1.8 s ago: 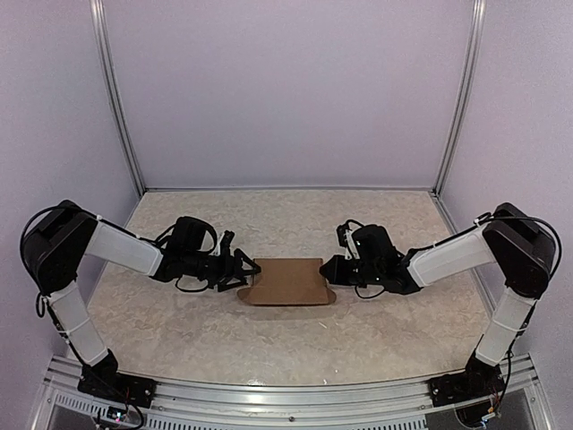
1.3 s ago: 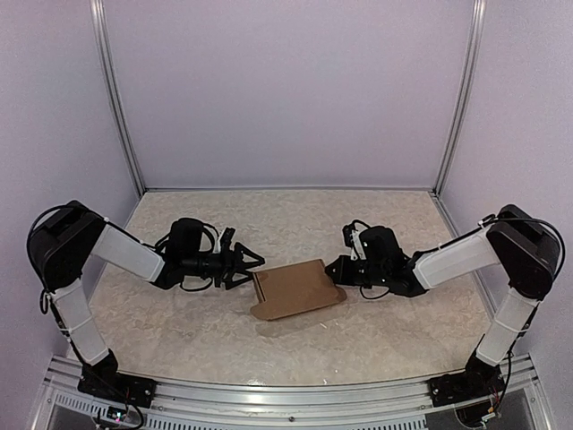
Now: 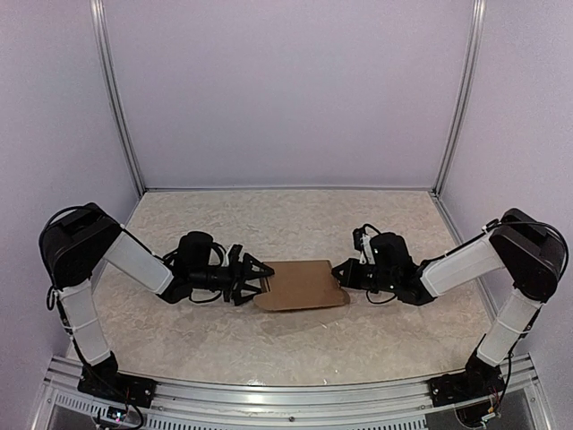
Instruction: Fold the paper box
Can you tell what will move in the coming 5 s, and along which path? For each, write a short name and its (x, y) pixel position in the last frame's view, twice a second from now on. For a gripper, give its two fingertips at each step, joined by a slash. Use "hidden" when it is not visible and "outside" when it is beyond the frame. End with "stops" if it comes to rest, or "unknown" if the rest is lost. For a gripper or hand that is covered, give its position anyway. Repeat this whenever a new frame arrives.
brown cardboard box: (300, 288) (301, 286) (302, 286) (293, 274) (284, 268) (276, 264) (266, 274) (258, 295) (255, 305) (255, 310) (258, 309)
robot's left gripper: (262, 292)/(273, 272) (272, 284)/(278, 268) (274, 282)/(278, 269) (265, 272)/(268, 258) (256, 273)/(254, 256) (246, 268)/(241, 249) (235, 274)/(227, 253) (229, 285)/(221, 267) (227, 291)/(220, 276) (228, 294)/(220, 280) (231, 293)/(224, 279)
robot's right gripper: (335, 271)/(335, 271) (336, 271)/(336, 271) (335, 270)/(341, 272) (333, 246)/(348, 240) (338, 252)/(352, 215) (343, 284)/(348, 227) (329, 313)/(336, 262) (317, 303)/(317, 260) (314, 309)/(307, 278) (313, 316)/(308, 295) (314, 314)/(310, 299)

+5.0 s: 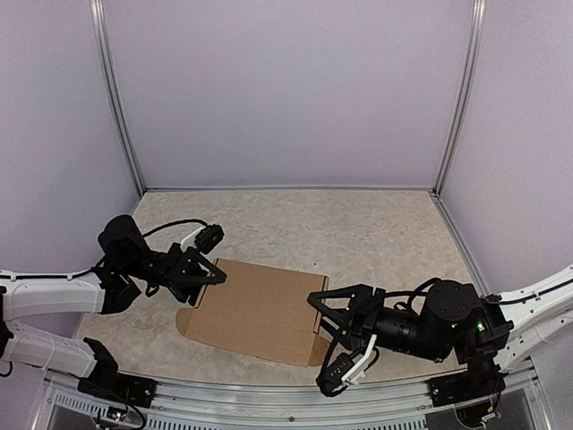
brown cardboard box: (258, 309) (261, 311) (273, 294) (288, 270) (284, 277) (277, 287) (276, 288) (275, 289) (276, 290) (280, 297) (284, 298)
robot's left gripper: (231, 293)/(224, 279) (235, 298)/(226, 280) (210, 272)/(208, 249) (185, 242)/(194, 227) (195, 243)/(210, 242) (212, 265)/(224, 267) (223, 271)/(226, 272) (225, 268)/(228, 269) (228, 269)/(228, 269) (238, 273)/(238, 273) (244, 276)/(244, 276)
robot's right gripper: (314, 314)/(310, 299) (315, 316)/(312, 300) (327, 310)/(328, 287) (333, 291)/(338, 266) (324, 299)/(326, 279) (317, 305)/(315, 289) (314, 306)/(312, 290) (313, 306)/(312, 291) (313, 309)/(313, 294) (314, 318)/(317, 301) (315, 320)/(320, 304)

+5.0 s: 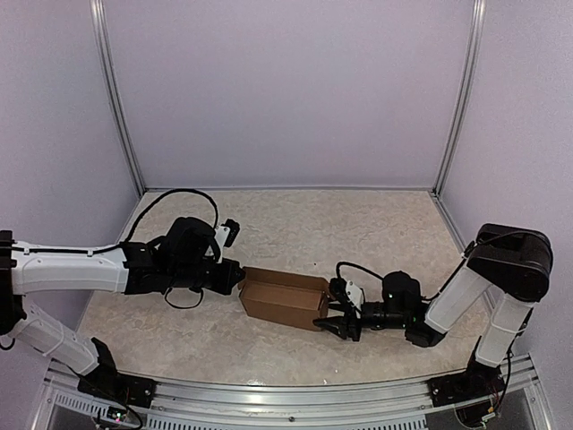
robot's right gripper: (315, 320)/(320, 303) (315, 317)/(321, 301) (315, 317)/(322, 301) (316, 319)/(323, 303) (316, 320)/(322, 304) (318, 320)/(325, 303) (319, 308)/(337, 281) (324, 297)/(341, 266) (331, 287)/(348, 266) (335, 286)/(345, 274) (329, 276)/(333, 272)

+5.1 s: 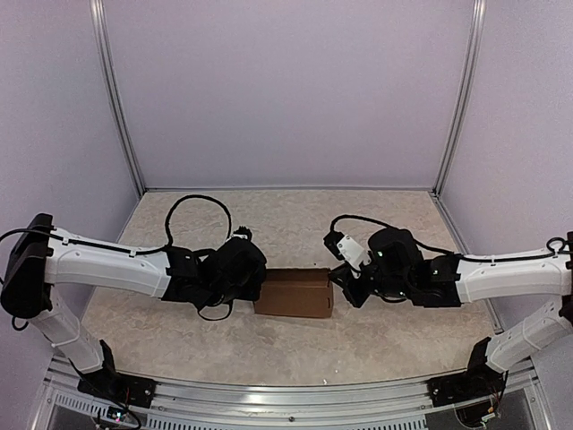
brown cardboard box: (294, 293) (287, 294) (282, 293) (286, 288) (288, 287) (290, 284) (291, 282) (292, 280) (292, 280) (295, 280) (298, 281)
robot's left gripper: (251, 279)/(251, 279) (245, 278)/(245, 278) (242, 277)/(243, 277) (246, 275)/(247, 275) (251, 274)/(251, 274) (252, 274)/(253, 274) (253, 274)/(253, 274) (254, 274)/(254, 274) (254, 274)/(254, 274) (257, 273)/(258, 273) (261, 272)/(261, 272)
robot's right gripper: (329, 277)/(332, 274) (326, 277)/(326, 277) (322, 278)/(323, 277) (324, 272)/(325, 272) (327, 273)/(327, 273) (327, 267)/(327, 267) (326, 260)/(327, 260) (326, 261)/(326, 261) (325, 260)/(326, 260) (329, 261)/(329, 261) (333, 262)/(333, 262)

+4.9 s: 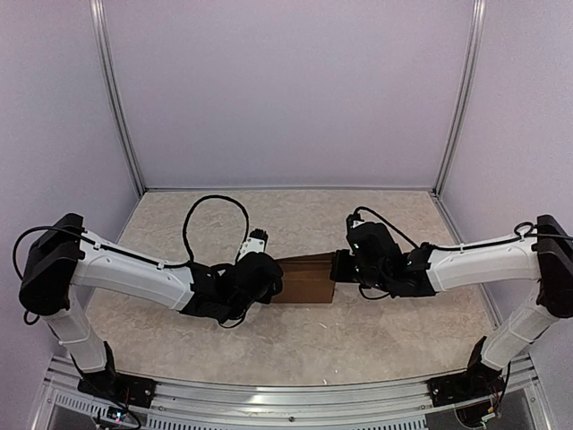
brown cardboard box: (298, 280) (301, 281) (301, 282) (301, 283) (301, 283) (301, 285) (304, 288) stops
robot's left gripper: (260, 272)/(261, 273) (263, 272)/(263, 272) (264, 272)/(264, 272) (264, 272)/(264, 272) (263, 273)/(264, 273) (263, 275)/(264, 275) (266, 277)/(267, 277) (268, 277)/(269, 277) (269, 277)/(269, 277) (269, 277)/(269, 277) (256, 274)/(273, 280)
robot's right gripper: (333, 262)/(333, 262) (336, 263)/(336, 263) (337, 264)/(337, 264) (337, 265)/(337, 265) (336, 268)/(337, 268) (336, 273)/(336, 273) (319, 284)/(344, 282) (332, 275)/(358, 268) (339, 246)/(339, 246) (333, 275)/(333, 275) (334, 272)/(334, 272)

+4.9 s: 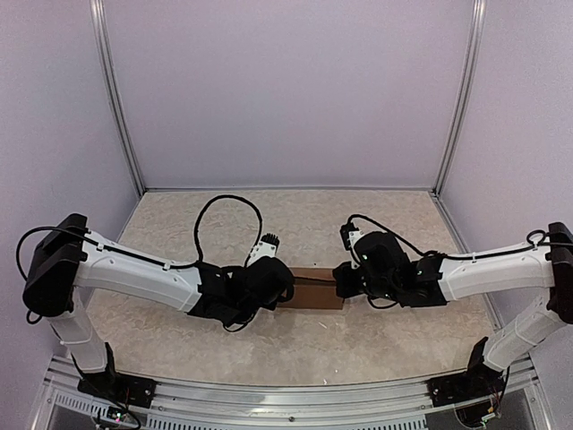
brown cardboard box: (308, 288) (306, 287) (305, 287) (306, 287) (306, 287) (306, 287) (304, 287) (302, 287) (300, 287) (298, 287) (295, 287)
robot's left gripper: (259, 275)/(272, 279) (259, 276)/(286, 290) (269, 257)/(269, 257) (279, 269)/(280, 269) (282, 277)/(282, 277) (281, 277)/(282, 277) (281, 277)/(281, 277) (280, 276)/(280, 276) (269, 274)/(271, 275) (247, 235)/(254, 236) (253, 261)/(254, 261)
robot's right gripper: (334, 273)/(334, 273) (331, 271)/(331, 271) (330, 270)/(330, 270) (330, 271)/(331, 271) (330, 271)/(330, 271) (334, 240)/(334, 240) (338, 273)/(338, 273) (337, 270)/(337, 270) (339, 260)/(339, 260) (321, 288)/(322, 288) (320, 299)/(320, 299)

